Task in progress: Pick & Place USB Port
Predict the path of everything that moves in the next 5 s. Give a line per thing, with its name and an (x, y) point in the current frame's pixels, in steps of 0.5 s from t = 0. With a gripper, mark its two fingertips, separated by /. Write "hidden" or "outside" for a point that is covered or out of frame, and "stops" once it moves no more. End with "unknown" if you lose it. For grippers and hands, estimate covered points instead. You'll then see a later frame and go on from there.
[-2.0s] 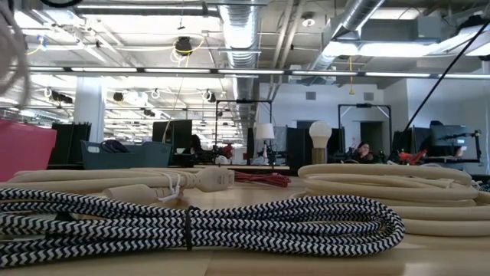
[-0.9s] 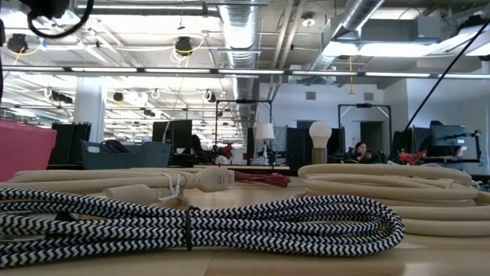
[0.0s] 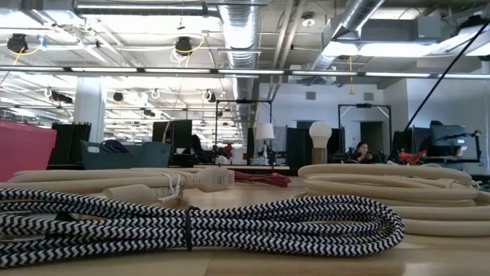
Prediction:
robot's right gripper: outside outside outside outside/(412, 10) (446, 18)/(451, 29) outside outside outside outside outside outside

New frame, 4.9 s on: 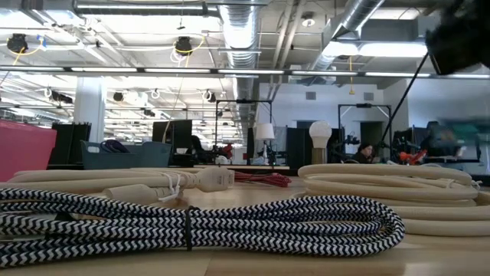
teal bundled USB cable: (475, 132) (436, 48) (380, 34) (323, 19) (289, 7) (284, 3) (269, 4) (240, 4) (215, 4) (207, 6) (205, 8)
robot's left gripper: outside outside outside outside outside (203, 5)/outside outside outside outside outside outside
robot's right gripper: outside (411, 46)/(411, 46) (347, 17)/(347, 17) (309, 7)/(309, 7) outside outside outside outside outside outside outside

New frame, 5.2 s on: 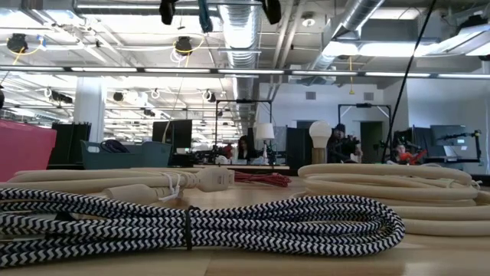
teal bundled USB cable: (204, 9) (149, 35) (129, 63) (117, 94) (108, 115) (103, 130) (106, 135) (109, 136) (114, 136) (116, 140) hidden
robot's left gripper: outside (154, 19)/(156, 17) (128, 62)/(131, 62) (118, 82)/(121, 82) (112, 98)/(115, 98) (106, 118)/(110, 118) (108, 119)/(113, 118) (109, 116)/(117, 114) (112, 110)/(120, 107) (113, 100)/(121, 94) (121, 83)/(125, 77)

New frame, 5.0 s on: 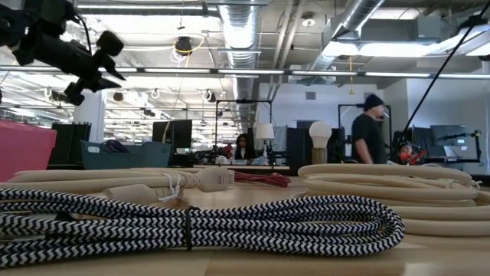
robot's left gripper: (121, 83)/(125, 77) (143, 16)/(143, 16) (164, 6)/(164, 5) outside outside outside outside (164, 51)/(162, 41) (164, 96)/(162, 90) (163, 132)/(162, 130) (166, 156)/(168, 160)

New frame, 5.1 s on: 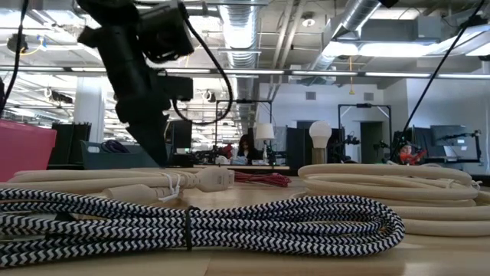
beige coiled power cord: (165, 176) (165, 176) (173, 166) (182, 92) (135, 66) (88, 39) (42, 24) (5, 52) (2, 84) (2, 111) (2, 117)
robot's left gripper: (166, 162)/(168, 165) (169, 185)/(169, 188) (177, 168)/(177, 168) (188, 77)/(188, 75) (142, 23)/(143, 18) outside outside outside outside outside outside
robot's right gripper: outside outside outside outside outside/(331, 2) (328, 8)/(330, 12) stops

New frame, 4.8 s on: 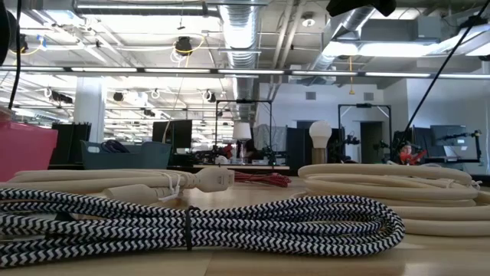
robot's right gripper: (328, 10)/(330, 14) (327, 11)/(330, 15) (327, 11)/(330, 15) (327, 11)/(329, 14) outside/(334, 3) outside outside outside outside/(328, 2) (302, 45)/(315, 55) (294, 92)/(308, 99)

